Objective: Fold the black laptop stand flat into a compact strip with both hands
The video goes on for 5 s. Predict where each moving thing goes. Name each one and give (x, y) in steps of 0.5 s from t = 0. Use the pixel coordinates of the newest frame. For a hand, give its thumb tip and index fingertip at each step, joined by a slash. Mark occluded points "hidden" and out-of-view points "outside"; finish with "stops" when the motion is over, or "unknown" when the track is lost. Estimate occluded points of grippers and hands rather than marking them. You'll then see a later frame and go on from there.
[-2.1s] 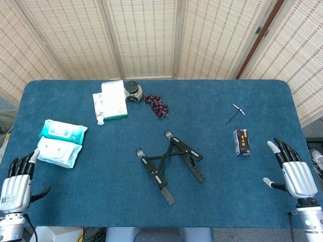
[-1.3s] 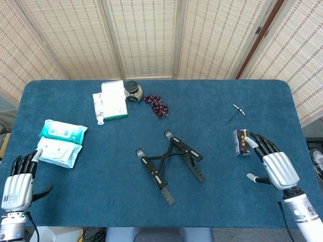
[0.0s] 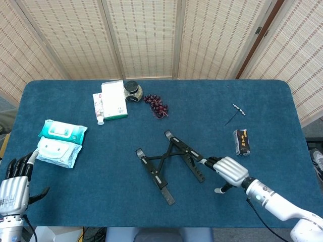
black laptop stand: (170, 164) (169, 163) (169, 161) (166, 156) (167, 153) stops
right robot hand: (215, 191)/(197, 160) (200, 178)/(181, 149) (187, 164)/(167, 135) (178, 155)/(161, 125) (178, 158)/(160, 129) (191, 148)/(177, 118) (194, 148)/(180, 121) (198, 152)/(182, 130) (197, 154)/(180, 134) (194, 157)/(176, 136) (194, 154)/(177, 132)

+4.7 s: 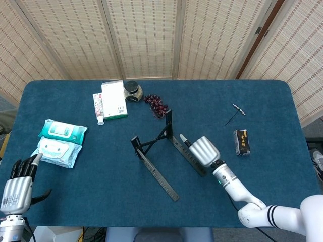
left robot hand: (51, 189)/(41, 154) (52, 189)/(42, 153) (51, 189)/(41, 154) (49, 189)/(39, 154) (49, 188)/(39, 153) (61, 184)/(58, 148) (86, 188)/(93, 154) (113, 193)/(127, 161) (135, 197)/(155, 166) (142, 195)/(161, 165) (141, 187)/(156, 158)
right robot hand: (197, 157)/(180, 135) (191, 153)/(175, 131) (189, 152)/(172, 130) (187, 151)/(171, 130) (187, 150)/(171, 130) (205, 141)/(191, 115) (222, 128)/(214, 96) (231, 123)/(226, 90) (238, 121)/(234, 87) (243, 122)/(241, 89) (246, 123)/(244, 90)

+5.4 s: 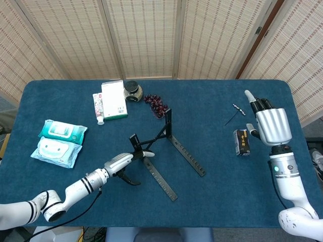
black laptop stand: (166, 153) (166, 153) (166, 153) (166, 155) (168, 159) (170, 162) stops
left robot hand: (141, 184)/(154, 155) (121, 181)/(132, 151) (99, 175)/(106, 143) (90, 171)/(95, 139) (88, 170)/(92, 138) (88, 167)/(93, 135) (98, 166)/(106, 135) (109, 166)/(121, 136) (113, 168)/(125, 137) stops
right robot hand: (247, 124)/(246, 90) (226, 135)/(222, 98) (196, 138)/(190, 100) (182, 141)/(172, 104) (178, 151)/(165, 115) (201, 159)/(188, 121) (200, 162)/(185, 134) (194, 164)/(178, 147) (193, 165)/(177, 150) (190, 166)/(174, 153) (193, 166)/(177, 151)

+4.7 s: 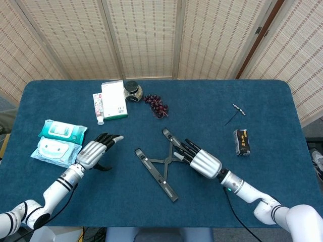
black laptop stand: (170, 163) (170, 163) (165, 162) (158, 161) (153, 160) (151, 160) (151, 159) stops
left robot hand: (112, 168)/(124, 137) (111, 168)/(123, 138) (112, 169)/(124, 139) (116, 169)/(129, 139) (123, 168)/(136, 140) (127, 166)/(141, 139) (131, 165)/(144, 137) (134, 165)/(147, 136) (136, 165)/(149, 136) (140, 166)/(152, 137) (139, 164)/(150, 135)
right robot hand: (191, 166)/(174, 153) (194, 166)/(179, 150) (187, 170)/(170, 157) (180, 173)/(162, 163) (175, 175)/(156, 166) (172, 176)/(153, 166) (170, 176)/(152, 166) (168, 175)/(149, 166) (165, 174)/(145, 165) (161, 173)/(140, 164) (161, 175)/(142, 161)

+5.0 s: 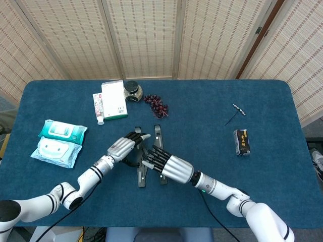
left robot hand: (139, 164)/(150, 135) (119, 157)/(127, 126) (102, 155)/(106, 122) (97, 154)/(99, 121) (94, 154)/(95, 120) (92, 153)/(92, 120) (91, 154)/(91, 120) (92, 155)/(92, 122) (93, 155)/(94, 122) (94, 154)/(94, 121) (90, 151)/(89, 117)
right robot hand: (161, 175)/(142, 161) (168, 172)/(146, 160) (165, 174)/(141, 166) (165, 176)/(141, 174) (166, 176)/(137, 176) (163, 176)/(132, 176) (160, 176)/(129, 176) (157, 175)/(130, 175) (153, 174)/(132, 172) (155, 171)/(126, 166) (177, 160)/(150, 144)

